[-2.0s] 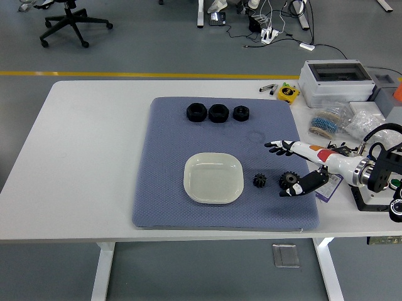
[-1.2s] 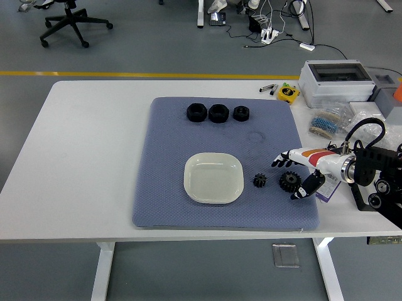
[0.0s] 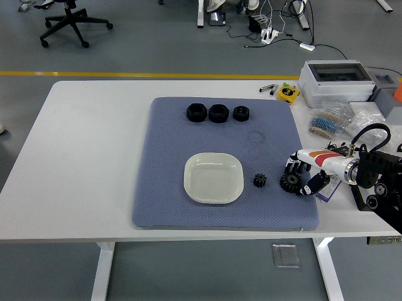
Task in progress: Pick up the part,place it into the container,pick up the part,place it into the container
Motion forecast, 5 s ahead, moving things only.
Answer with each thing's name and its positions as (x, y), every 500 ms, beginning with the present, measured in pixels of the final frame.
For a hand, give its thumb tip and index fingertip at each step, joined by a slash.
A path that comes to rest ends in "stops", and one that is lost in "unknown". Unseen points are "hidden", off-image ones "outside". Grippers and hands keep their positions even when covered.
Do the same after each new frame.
large black gear: (291, 182) (291, 181) (280, 171) (239, 166) (222, 170) (220, 177) stops
white five-fingered robot hand: (300, 192)/(286, 173) (300, 191)/(285, 172) (287, 181)/(274, 162) (247, 175)/(232, 157) (231, 177)/(214, 162) (226, 178)/(206, 151) (246, 184)/(229, 149) (266, 190)/(252, 160) (263, 189)/(254, 166) (262, 187)/(254, 172) (263, 186)/(255, 174)

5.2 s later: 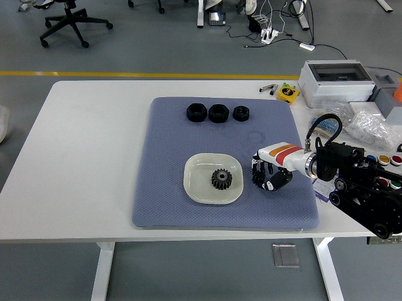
small black gear: (259, 179) (247, 164) (224, 164) (225, 172) stops
white five-fingered robot hand: (263, 186)/(254, 174) (247, 172)/(242, 159) (226, 172)/(219, 160) (229, 180)/(219, 167) (231, 184)/(219, 169) (228, 182)/(214, 166) (220, 174)/(207, 151) (265, 137)/(255, 106) (316, 105)/(308, 71) (334, 119)/(321, 94) (335, 127)/(319, 107)

